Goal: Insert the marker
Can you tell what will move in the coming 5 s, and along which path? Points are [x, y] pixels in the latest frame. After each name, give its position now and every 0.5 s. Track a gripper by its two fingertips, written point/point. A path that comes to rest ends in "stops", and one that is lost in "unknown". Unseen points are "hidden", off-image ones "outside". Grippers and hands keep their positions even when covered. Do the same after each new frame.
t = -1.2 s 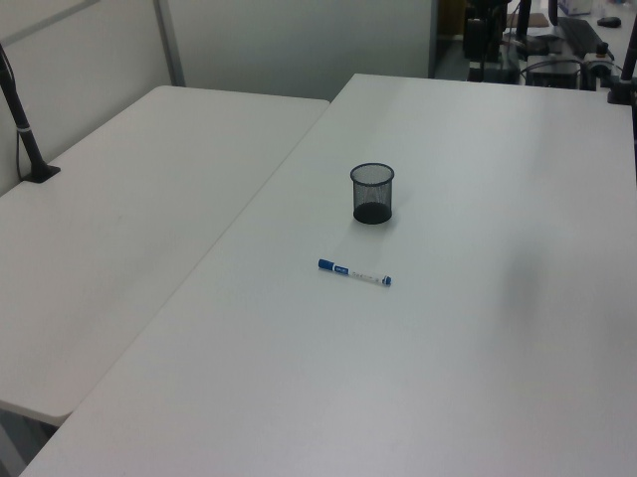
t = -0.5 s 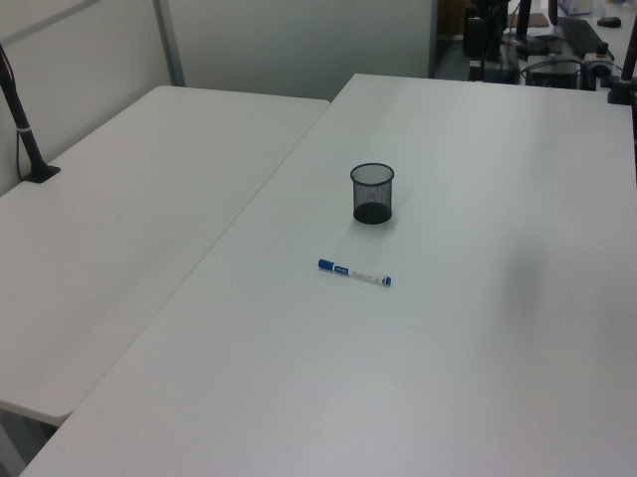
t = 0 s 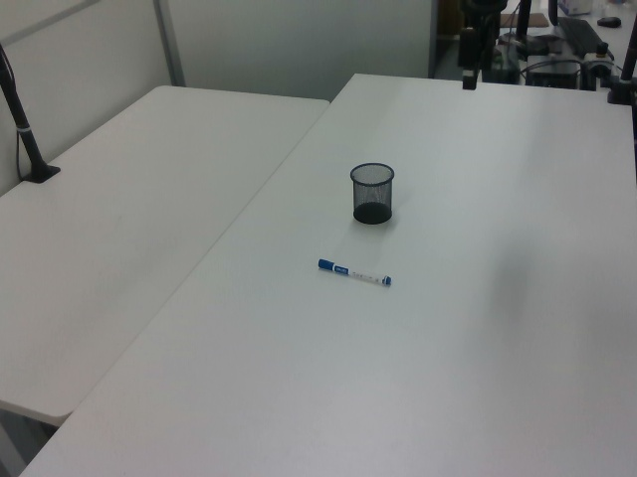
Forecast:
blue and white marker: [354, 272] [354, 272] [354, 272] [354, 272] [354, 272] [354, 272] [354, 269] [346, 247] [348, 168] [370, 132] [372, 140]
gripper: [484, 70]/[469, 89] [434, 118]/[421, 139] [384, 198]/[364, 222] [359, 231]/[340, 256] [357, 254]/[344, 275] [348, 261]/[337, 277] [338, 265]/[333, 273] [329, 242]/[325, 248] [332, 146]/[328, 150] [357, 119]/[352, 124] [360, 124]/[355, 129]

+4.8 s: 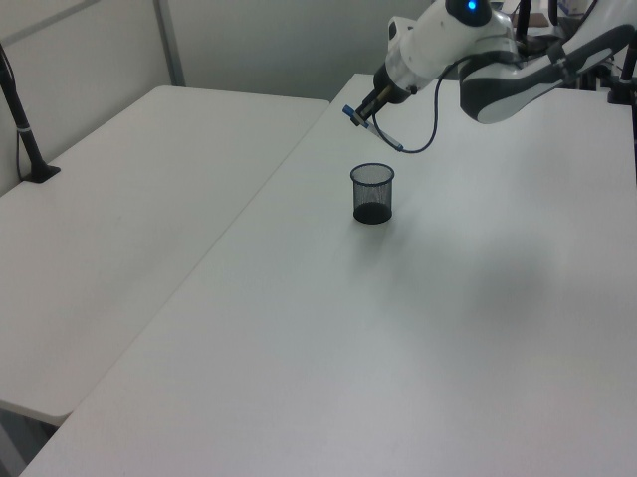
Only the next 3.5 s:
blue and white marker: [373, 129] [369, 150] [363, 150] [354, 161] [366, 181] stops
gripper: [360, 116]/[355, 121] [357, 141]/[352, 145] [351, 136]/[346, 140] [343, 147]/[338, 152] [349, 131]/[327, 148] [345, 118]/[316, 137] [379, 110]/[349, 130] [437, 84]/[422, 107]

